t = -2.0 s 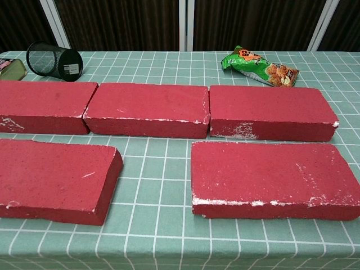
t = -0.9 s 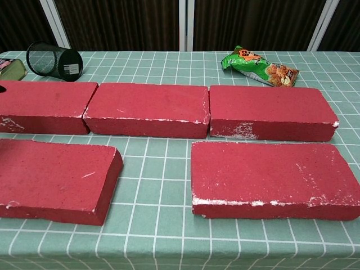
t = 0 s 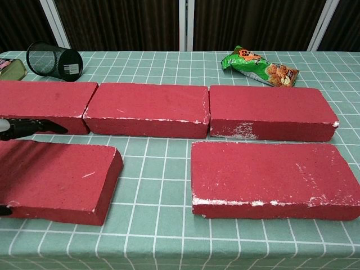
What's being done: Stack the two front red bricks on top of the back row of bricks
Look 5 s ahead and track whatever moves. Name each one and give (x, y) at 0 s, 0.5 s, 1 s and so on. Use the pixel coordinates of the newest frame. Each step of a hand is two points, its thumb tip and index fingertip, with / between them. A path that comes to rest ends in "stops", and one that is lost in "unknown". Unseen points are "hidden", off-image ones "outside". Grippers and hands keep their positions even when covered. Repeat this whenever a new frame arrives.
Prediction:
red brick with small scratch: (37, 180) (40, 176) (40, 176) (40, 178) (41, 162) (60, 102) (80, 89) (88, 90) stops
left robot hand: (11, 211)/(67, 132) (24, 211)/(76, 135) (31, 210)/(82, 136) (30, 212)/(82, 142) (28, 198)/(80, 123) (53, 130)/(98, 69) (85, 109)/(120, 61) (93, 108)/(125, 63) (95, 107)/(127, 63) (95, 109)/(127, 65) (96, 111)/(127, 67)

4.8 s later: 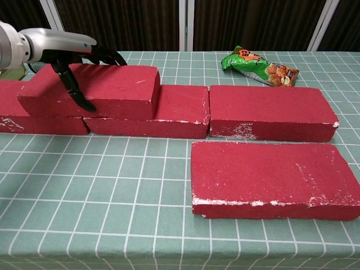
left robot hand: (96, 110)/(128, 66) (96, 112)/(127, 67) (94, 113)/(127, 65) (88, 106)/(121, 54) (16, 84)/(39, 28) outside outside outside outside outside outside
right robot hand: outside outside outside outside outside outside (338, 213)/(270, 127) (310, 212)/(251, 137) (302, 212)/(245, 139) (299, 213)/(245, 139) (299, 207)/(246, 132)

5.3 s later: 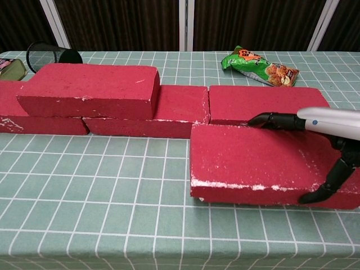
red brick with chipped white edge: (273, 167) (265, 82) (247, 72) (230, 86) (226, 89) (224, 92) (223, 93) (220, 93) (219, 94) stops
right robot hand: (299, 200)/(247, 124) (286, 112)/(244, 40) (264, 94)/(228, 39) (248, 106)/(213, 54) (243, 108)/(209, 57) (240, 111)/(207, 61) (239, 111)/(207, 62) (237, 112)/(205, 63) (235, 113)/(204, 64) (234, 114)/(202, 65) (237, 109)/(204, 57)

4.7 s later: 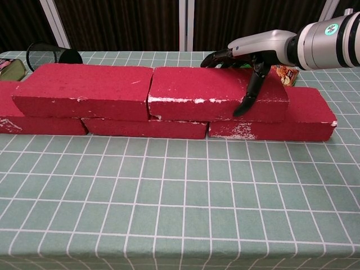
right robot hand: (234, 115)/(201, 66) (239, 106)/(206, 52) (266, 87)/(231, 27) (315, 83)/(288, 24) (300, 92)/(275, 37) (287, 95)/(262, 42) (285, 93)/(260, 41) (283, 92)/(257, 41) (282, 92)/(255, 42) (282, 93)/(256, 42) (290, 89)/(267, 35)

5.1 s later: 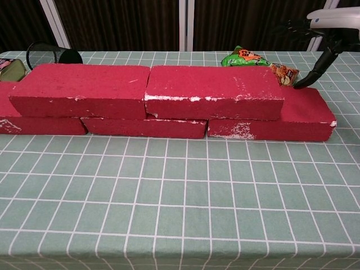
left robot hand: outside outside outside outside (10, 95)/(16, 32) (12, 93)/(17, 30) (13, 92)/(19, 29) (15, 91)/(20, 28) (17, 90)/(24, 28) stops
right robot hand: (294, 87)/(271, 32) (311, 81)/(290, 24) (312, 82)/(293, 25) (313, 84)/(293, 27) (313, 87)/(293, 31) (311, 89)/(291, 34) (305, 91)/(285, 36) (296, 95)/(275, 40) (289, 98)/(266, 45) (286, 99)/(261, 48) (285, 100)/(258, 49)

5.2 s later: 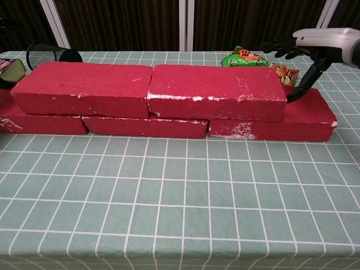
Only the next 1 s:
left robot hand: (16, 87)/(24, 26) (17, 88)/(22, 28) (12, 82)/(13, 21)
right robot hand: (285, 100)/(257, 49) (287, 99)/(262, 46) (294, 95)/(273, 40)

